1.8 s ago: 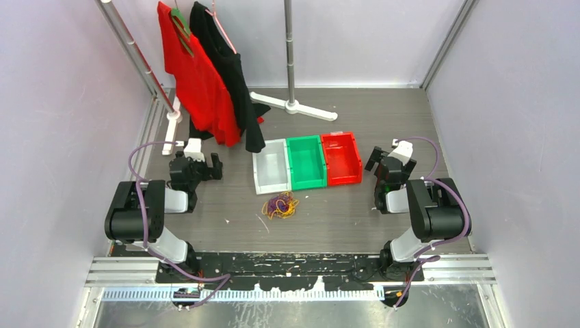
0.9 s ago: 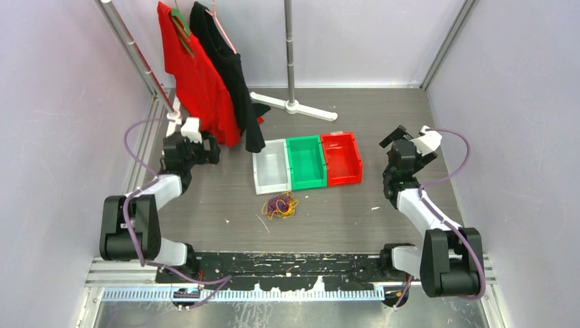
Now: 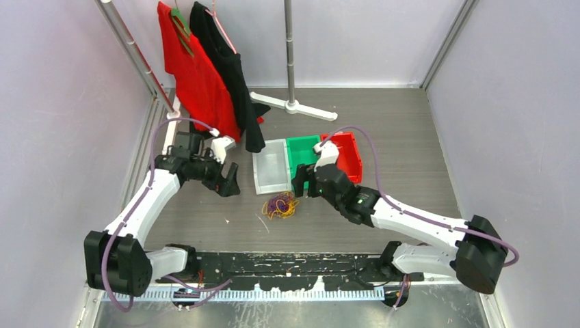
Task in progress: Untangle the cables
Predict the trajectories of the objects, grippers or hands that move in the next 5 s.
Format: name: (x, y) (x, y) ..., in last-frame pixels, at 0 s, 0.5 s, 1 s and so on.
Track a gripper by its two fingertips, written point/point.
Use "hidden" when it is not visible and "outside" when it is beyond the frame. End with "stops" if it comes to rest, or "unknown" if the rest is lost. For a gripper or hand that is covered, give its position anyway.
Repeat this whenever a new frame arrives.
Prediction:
yellow cable: (278, 207) (278, 207) (278, 207) (277, 207) (276, 207) (273, 207) (271, 208) (269, 208) (268, 205) (266, 193) (263, 172)
yellow cable: (284, 207) (284, 207) (284, 207) (284, 207) (282, 207) (279, 207) (276, 208) (273, 209) (272, 210) (272, 210) hidden
robot's left gripper: (223, 180)/(239, 191) (246, 194)/(256, 207) (256, 203)/(264, 213) (263, 202)/(266, 205) (262, 202)/(262, 202) (259, 198)/(260, 198) (261, 195)/(262, 196) (261, 197)/(261, 197) (261, 192)/(262, 193) (258, 178)/(258, 179) (251, 149)/(251, 150)
robot's right gripper: (294, 180)/(315, 175) (294, 191)/(311, 188) (297, 192)/(311, 189) (299, 193)/(311, 191) (292, 194)/(309, 190) (271, 198)/(291, 187) (262, 195)/(282, 184) (263, 188)/(282, 179) (255, 188)/(274, 181) (257, 193)/(275, 187) (261, 200)/(275, 194)

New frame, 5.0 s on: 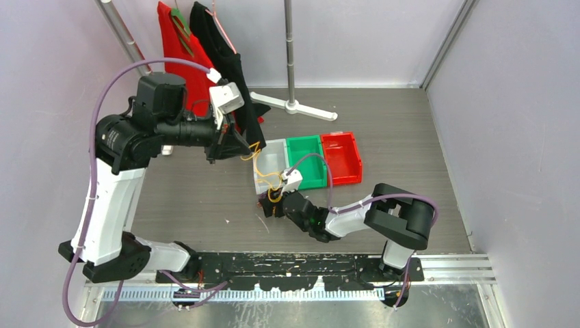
white bin: (272, 167) (272, 167) (272, 167) (272, 167) (272, 166) (271, 166) (270, 165) (261, 162) stops
green bin: (306, 162) (306, 162) (306, 162) (306, 162) (306, 162) (306, 162) (304, 162) (296, 162) stops
red bin: (342, 159) (342, 159) (342, 159) (342, 159) (341, 159) (341, 159) (340, 159) (332, 162) stops
yellow cable: (263, 170) (258, 171) (267, 170) (271, 167) (271, 165) (271, 164) (273, 163) (287, 166) (310, 166) (321, 165) (325, 162)
robot's left gripper: (251, 150)/(251, 150) (244, 142)/(244, 142) (258, 158)/(259, 158) (265, 152)/(265, 153) (265, 146)/(266, 147) (266, 147)/(266, 148) (267, 147)/(267, 148) (269, 147)/(270, 148) (304, 146)/(305, 147) (323, 142)/(323, 142) (309, 152)/(317, 162)
robot's right gripper: (261, 200)/(275, 194) (282, 210)/(295, 205) (292, 184)/(311, 181) (320, 169)/(334, 170) (312, 178)/(319, 179) (305, 167)/(322, 168) (317, 170)/(330, 170) (302, 168)/(321, 169) (345, 150)/(362, 157) (353, 155)/(369, 163) (352, 157)/(367, 165)

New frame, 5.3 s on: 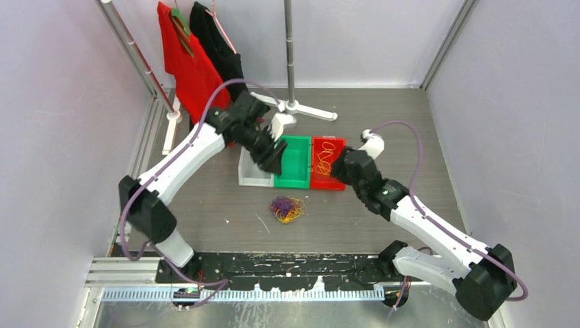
purple cable: (284, 206) (284, 206) (284, 206) (285, 207) (284, 208) (282, 210) (279, 211) (275, 213) stops
robot's left gripper: (277, 166)/(282, 174) (270, 201)/(274, 206) (271, 203)/(276, 209) (273, 199)/(277, 205) (280, 204)/(284, 210) (278, 209)/(279, 212) (273, 211)/(273, 212) (268, 213)/(268, 214) stops
robot's right gripper: (333, 164)/(346, 168) (311, 180)/(323, 181) (297, 201)/(307, 202) (297, 206)/(306, 206) (301, 210)/(309, 211) (296, 207)/(296, 207) (312, 198)/(312, 198) (298, 209)/(309, 209) (289, 207)/(297, 207) (291, 203)/(294, 203) (303, 189)/(304, 189)

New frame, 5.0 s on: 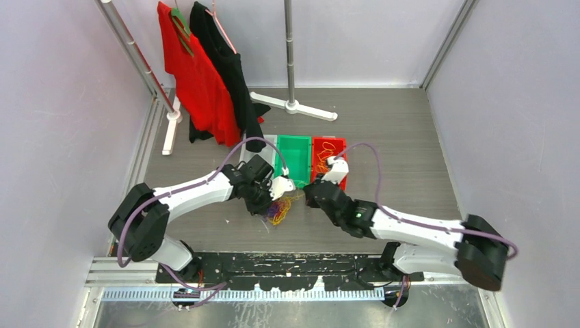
yellow cable: (285, 207) (302, 197) (319, 191) (307, 204) (295, 213) (292, 211) (290, 209) (284, 207) (272, 203) (261, 199) (260, 195)
yellow cable: (279, 214) (276, 215) (321, 209) (324, 218) (314, 225) (310, 225) (309, 225) (306, 225) (286, 221) (268, 217) (270, 216)
purple cable: (272, 211) (264, 214) (317, 209) (324, 218) (318, 224) (313, 224) (312, 224) (309, 224) (288, 219) (268, 215) (271, 214)
red cable: (275, 212) (270, 213) (318, 207) (323, 219) (315, 225) (311, 224) (310, 224) (307, 224) (286, 220) (267, 216) (270, 214)
robot's left gripper: (263, 212)/(263, 212) (253, 213)/(253, 214) (248, 204)/(252, 223) (259, 177)/(266, 190) (268, 183)/(276, 192) (276, 183)/(277, 183) (265, 180)/(265, 181) (257, 180)/(257, 180) (255, 173)/(256, 174) stops
robot's right gripper: (306, 187)/(306, 187) (334, 177)/(334, 177) (319, 166)/(319, 166) (292, 185)/(292, 184) (278, 186)/(278, 186) (275, 185)/(275, 185) (277, 185)/(287, 182) (267, 196)/(282, 190) (268, 202)/(283, 196) (263, 201)/(276, 193) (256, 192)/(265, 186)

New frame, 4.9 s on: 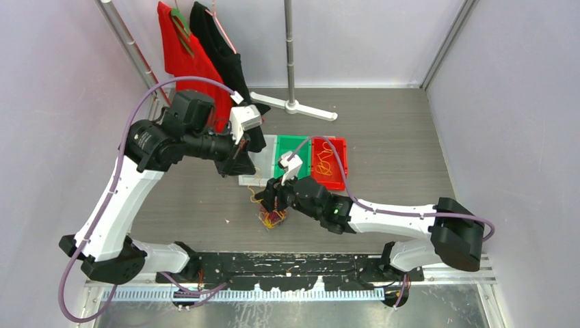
yellow cable: (261, 196) (259, 189) (261, 176) (253, 157) (237, 126) (234, 116) (253, 145) (280, 155) (314, 152) (324, 158) (324, 163)
yellow cable: (271, 217) (267, 212) (271, 211) hidden hidden (273, 200) (270, 202) stops
purple cable: (273, 216) (263, 210) (263, 208) hidden hidden hidden (285, 198) stops
red cable: (272, 216) (262, 210) (261, 209) hidden hidden hidden (282, 204) stops
robot's left gripper: (256, 170)/(256, 171) (259, 177)/(260, 178) (255, 153)/(255, 154) (242, 122)/(242, 122) (208, 72)/(209, 73) (215, 92)/(216, 93) (254, 124)/(254, 124) (291, 117)/(291, 118) (324, 115)/(324, 116) (334, 126)/(334, 126) (329, 143)/(329, 143)
robot's right gripper: (256, 195)/(267, 188) (251, 192)/(257, 189) (257, 200)/(262, 198) (268, 208)/(269, 208) (274, 216)/(276, 216) (267, 214)/(282, 207) (279, 203)/(292, 197) (337, 177)/(354, 182) (359, 174)/(375, 183) (366, 173)/(381, 183) (368, 173)/(383, 182)

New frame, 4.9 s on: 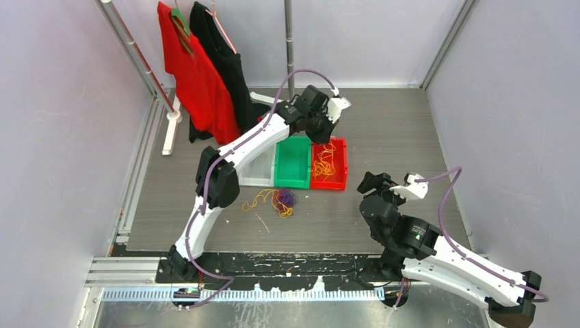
yellow cable: (269, 202) (269, 202) (269, 202) (269, 202) (269, 202) (270, 201) (269, 201) (267, 199) (266, 196) (269, 188) (272, 181)
purple cable: (285, 198) (285, 198) (285, 198) (285, 198) (285, 198) (285, 198) (284, 200) (281, 205) (277, 210) (272, 215) (266, 219)
red cable: (282, 204) (282, 204) (282, 204) (282, 204) (282, 204) (282, 204) (281, 206) (279, 209) (275, 214) (269, 219) (263, 224)
robot's left gripper: (329, 142)/(329, 142) (329, 145)/(333, 152) (309, 142)/(317, 155) (246, 180)/(252, 191) (258, 185)/(265, 199) (262, 194)/(263, 195) (255, 183)/(256, 184) (260, 176)/(261, 177) (265, 173)/(265, 173) (269, 165)/(269, 166) (276, 138)/(276, 139)
robot's right gripper: (368, 173)/(383, 182) (368, 172)/(384, 181) (362, 170)/(376, 177) (331, 174)/(347, 177) (313, 178)/(328, 178) (309, 180)/(325, 179) (286, 188)/(306, 179) (262, 196)/(278, 179) (261, 177)/(278, 166) (256, 181)/(273, 172) (267, 201)/(283, 193)

